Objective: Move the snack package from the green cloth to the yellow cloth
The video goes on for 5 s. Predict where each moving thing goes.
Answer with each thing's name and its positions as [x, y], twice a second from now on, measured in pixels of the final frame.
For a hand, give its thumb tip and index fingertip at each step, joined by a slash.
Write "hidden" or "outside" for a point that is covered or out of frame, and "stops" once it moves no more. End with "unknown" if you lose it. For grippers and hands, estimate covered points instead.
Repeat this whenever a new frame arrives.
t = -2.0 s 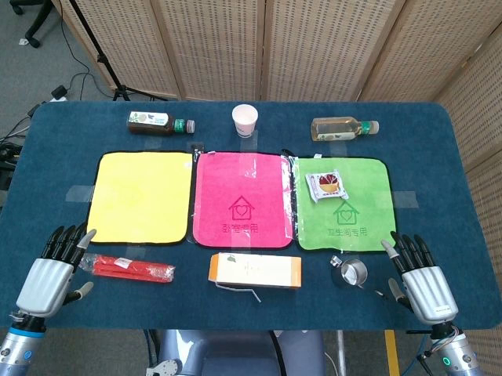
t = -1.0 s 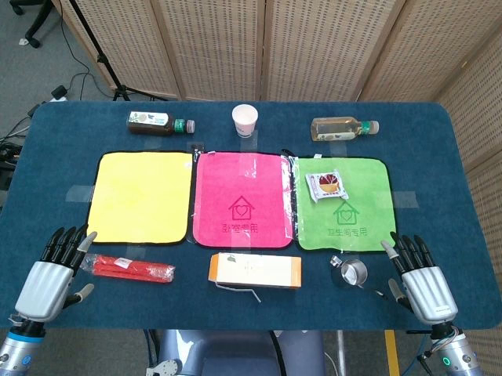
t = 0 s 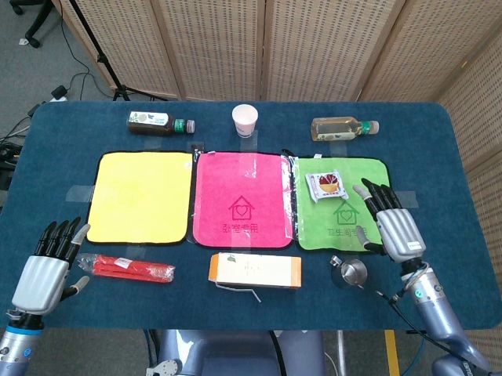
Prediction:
white snack package: [326, 186] [326, 186] [326, 186] [326, 186] [326, 186] [319, 185] [306, 182] [297, 179] stops
left robot hand: [87, 278]/[89, 226] [92, 278]/[94, 226] [93, 278]/[96, 227] [95, 279]/[99, 228] [98, 282]/[104, 231] [100, 283]/[108, 233] [101, 284]/[109, 233] [102, 284]/[110, 234] [103, 285]/[112, 235] stops
right robot hand: [358, 227]/[355, 186] [325, 201]/[325, 166] [328, 184]/[325, 154] [332, 189]/[331, 163] [331, 192]/[328, 168] [324, 197]/[319, 173] [311, 202]/[303, 178] [302, 203]/[294, 178] [307, 195]/[299, 168] [309, 190]/[302, 165] [310, 187]/[303, 163]

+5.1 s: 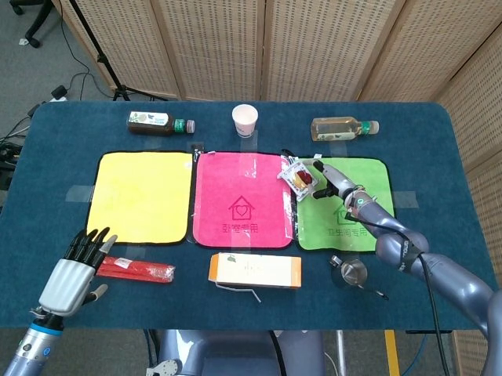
white snack package: [298, 179] [294, 181] [282, 186] [267, 192] [255, 193] [251, 192] stops
left robot hand: [106, 286]/[116, 237] [108, 289]/[119, 239] [109, 290]/[121, 240] [110, 291]/[122, 241] [110, 292]/[122, 242] [110, 292]/[123, 242] [109, 291]/[121, 241] [108, 291]/[119, 240] [111, 291]/[124, 241] [125, 275]/[143, 228] [177, 233]/[203, 200]
right robot hand: [310, 186]/[303, 162] [301, 194]/[294, 171] [288, 204]/[280, 181] [275, 214]/[265, 191] [261, 223]/[249, 200] [251, 231]/[237, 208] [257, 240]/[241, 215] [287, 254]/[269, 226] [369, 271]/[354, 239] [389, 277]/[377, 244] [397, 269]/[387, 237]

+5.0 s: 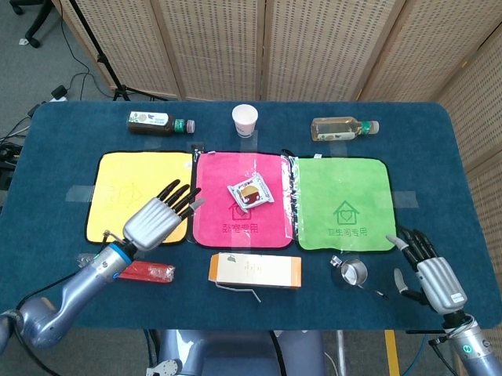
white snack package: [250, 192] [250, 192] [250, 192] [250, 192] [249, 192] [239, 191] [216, 189] [195, 188] [172, 183] [160, 180] [157, 179]
left robot hand: [177, 233]/[203, 200] [219, 217]/[243, 187] [245, 210]/[264, 187] [252, 212]/[270, 191] [252, 215]/[271, 198] [243, 217]/[261, 199] [220, 216]/[237, 196] [198, 217]/[213, 195] [170, 214]/[183, 191] [144, 207]/[158, 183] [120, 201]/[136, 170]
right robot hand: [397, 269]/[387, 237] [404, 263]/[396, 229] [409, 259]/[401, 226] [410, 257]/[403, 224] [410, 256]/[403, 223] [407, 258]/[399, 226] [401, 262]/[392, 229] [398, 266]/[389, 232] [394, 269]/[384, 237] [390, 273]/[380, 240] [387, 276]/[376, 243]

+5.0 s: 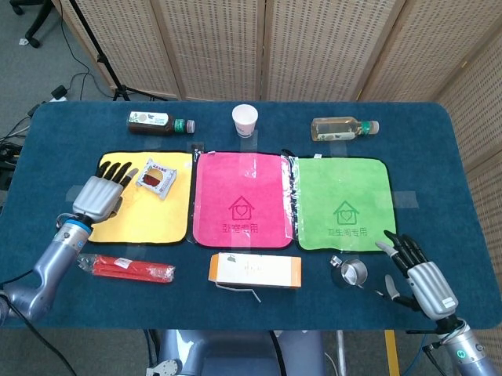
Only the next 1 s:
left robot hand: [120, 201]/[136, 170] [106, 231]/[106, 179] [96, 273]/[98, 224]

